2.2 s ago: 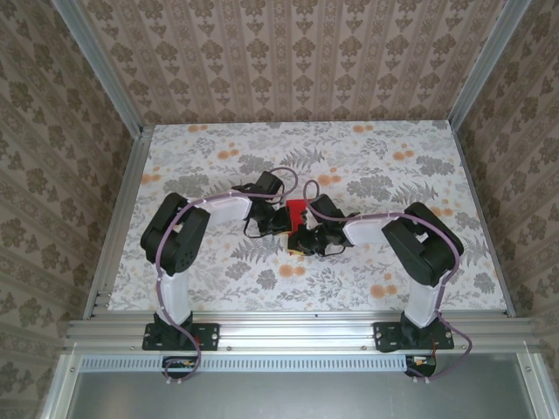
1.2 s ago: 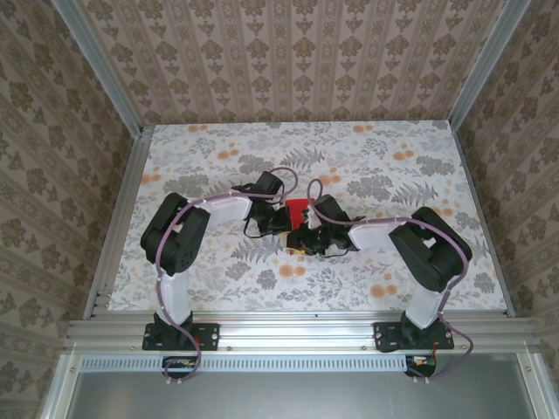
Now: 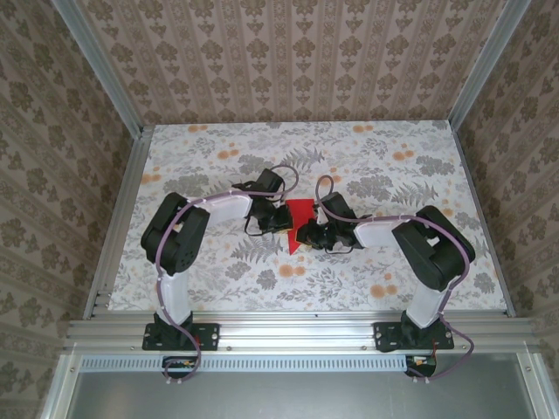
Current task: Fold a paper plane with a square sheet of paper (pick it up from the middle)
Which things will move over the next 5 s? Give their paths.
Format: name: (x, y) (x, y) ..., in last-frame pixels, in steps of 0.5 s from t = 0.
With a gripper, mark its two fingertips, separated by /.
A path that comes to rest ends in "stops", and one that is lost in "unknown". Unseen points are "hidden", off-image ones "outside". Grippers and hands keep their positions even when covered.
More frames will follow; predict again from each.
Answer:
robot's left gripper: (287, 229)/(290, 228) (287, 225)/(292, 224) (283, 235)/(286, 234) (291, 240)/(291, 240) stops
robot's right gripper: (296, 239)/(299, 241) (296, 240)/(299, 242) (297, 240)/(299, 241) (298, 240)/(298, 240) (297, 239)/(298, 240) (299, 233)/(300, 233) (305, 226)/(306, 226) (310, 213)/(311, 214) (308, 212)/(310, 212) (299, 227)/(300, 228) (300, 223)/(301, 224)

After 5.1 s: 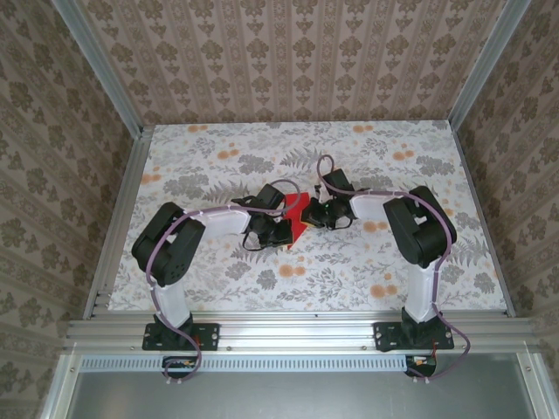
robot's left gripper: (289, 243)/(289, 243) (289, 243)/(289, 243) (289, 243)/(289, 243) (292, 241)/(293, 241) (293, 242)/(293, 242) (291, 247)/(291, 247) (287, 253)/(287, 253) (281, 240)/(283, 239) (280, 223)/(291, 223) (281, 222)/(290, 222) (282, 223)/(286, 222)
robot's right gripper: (302, 221)/(303, 221) (310, 210)/(312, 211) (299, 223)/(301, 224) (300, 224)/(302, 225) (301, 224)/(302, 225) (301, 224)/(303, 225) (301, 224)/(303, 225) (298, 219)/(302, 221) (314, 190)/(329, 199) (317, 200)/(333, 212) (309, 206)/(322, 215)

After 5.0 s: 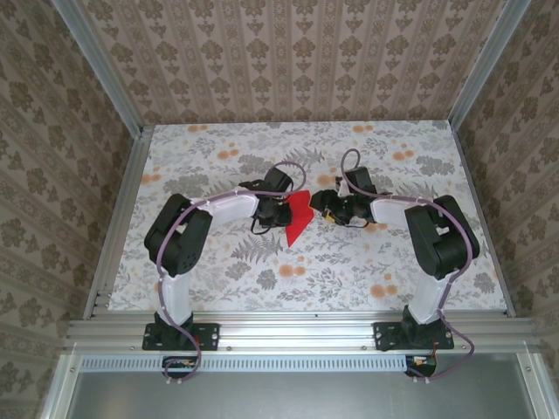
red folded paper: (298, 213) (298, 213) (303, 215) (309, 217) (315, 220) stops
robot's left gripper: (282, 223)/(286, 222) (281, 223)/(285, 223) (280, 224)/(284, 224) (274, 226)/(286, 224) (288, 234)/(307, 241) (299, 233)/(309, 239) (300, 237)/(308, 242) (303, 237)/(306, 239) stops
robot's right gripper: (310, 206)/(322, 215) (302, 212)/(313, 219) (298, 217)/(304, 221) (307, 224)/(307, 224) (318, 230)/(318, 231) (318, 228)/(318, 229) (317, 229)/(317, 229) (315, 223)/(321, 232) (321, 217)/(328, 224) (316, 223)/(321, 226) (319, 221)/(323, 224)

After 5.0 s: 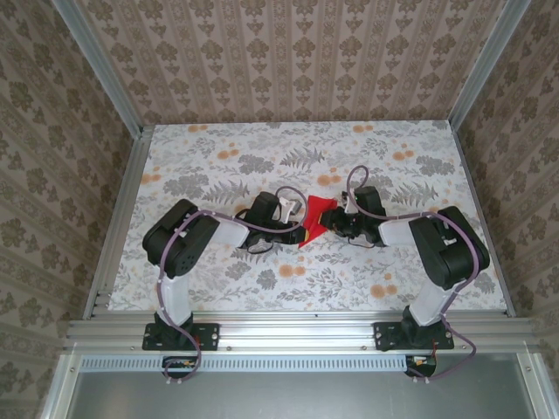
robot's left gripper: (307, 236)/(307, 236) (306, 236)/(306, 236) (306, 236)/(310, 236) (306, 231)/(311, 231) (307, 230)/(311, 230) (301, 229)/(308, 229) (292, 229)/(299, 229) (293, 229)/(300, 228) (301, 232)/(307, 232) stops

